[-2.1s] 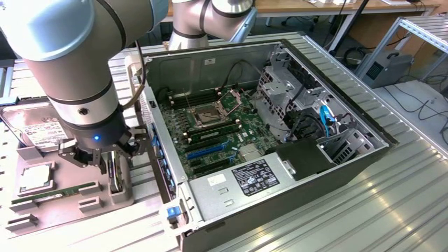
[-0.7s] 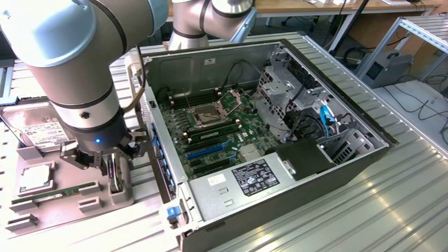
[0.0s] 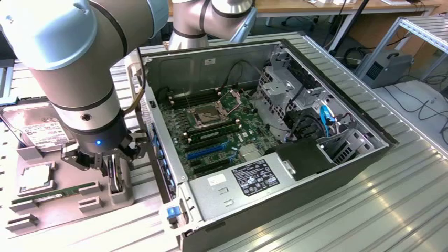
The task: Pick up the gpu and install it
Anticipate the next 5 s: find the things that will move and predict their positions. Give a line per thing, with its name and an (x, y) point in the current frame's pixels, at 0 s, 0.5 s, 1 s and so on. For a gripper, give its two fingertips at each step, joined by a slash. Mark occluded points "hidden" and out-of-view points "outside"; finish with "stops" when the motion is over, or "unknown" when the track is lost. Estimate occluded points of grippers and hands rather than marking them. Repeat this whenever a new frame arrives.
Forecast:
gripper: (131, 167)/(108, 172) (131, 167)/(108, 172) (130, 167)/(107, 172) (130, 166)/(107, 171) (130, 164)/(107, 169) (129, 162)/(106, 167) (128, 156)/(105, 161) (125, 152)/(103, 157) (123, 151)/(100, 156) stops

